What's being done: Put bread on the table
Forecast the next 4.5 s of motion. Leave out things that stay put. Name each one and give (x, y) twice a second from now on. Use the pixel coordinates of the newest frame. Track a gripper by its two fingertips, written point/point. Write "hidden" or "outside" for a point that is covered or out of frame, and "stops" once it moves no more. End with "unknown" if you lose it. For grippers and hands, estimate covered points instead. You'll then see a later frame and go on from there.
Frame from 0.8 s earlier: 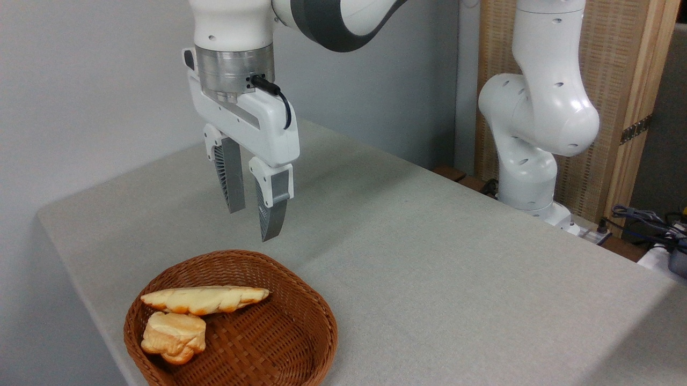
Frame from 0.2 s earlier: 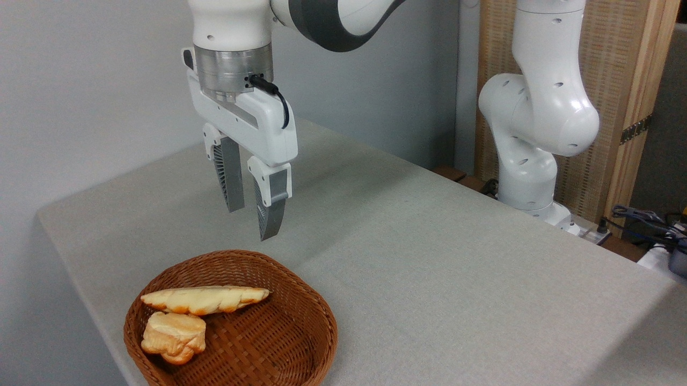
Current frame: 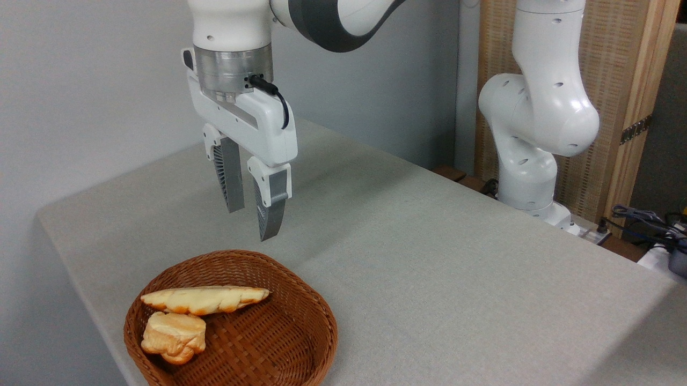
long croissant-shaped bread: (204, 299) (204, 299) (204, 299) (204, 298) (203, 297) (200, 274) (224, 238) (267, 234) (278, 255) (278, 259)
robot gripper: (236, 210)/(268, 238) (214, 244)/(246, 275) (205, 273)/(232, 304) (211, 288)/(234, 316) (214, 296)/(227, 310) (209, 265)/(221, 278) (230, 225)/(242, 237) (268, 198)/(279, 208) (266, 191)/(284, 213) (244, 202)/(266, 230)

